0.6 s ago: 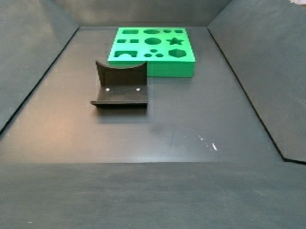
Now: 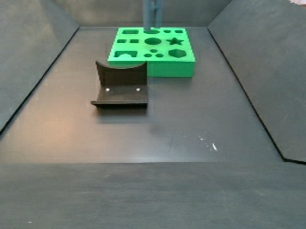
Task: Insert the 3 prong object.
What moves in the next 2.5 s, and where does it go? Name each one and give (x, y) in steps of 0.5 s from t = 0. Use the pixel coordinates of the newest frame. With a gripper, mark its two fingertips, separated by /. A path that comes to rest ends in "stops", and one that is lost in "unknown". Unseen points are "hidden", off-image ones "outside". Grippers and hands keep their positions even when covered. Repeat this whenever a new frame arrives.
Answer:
blue-gray three-prong peg: (153, 1) (154, 10) (155, 18) (153, 23) (150, 29) (152, 37)
robot gripper: outside outside (142, 5)/(171, 11) (140, 6)/(167, 12) (138, 16)/(164, 22) (141, 27)/(166, 33)

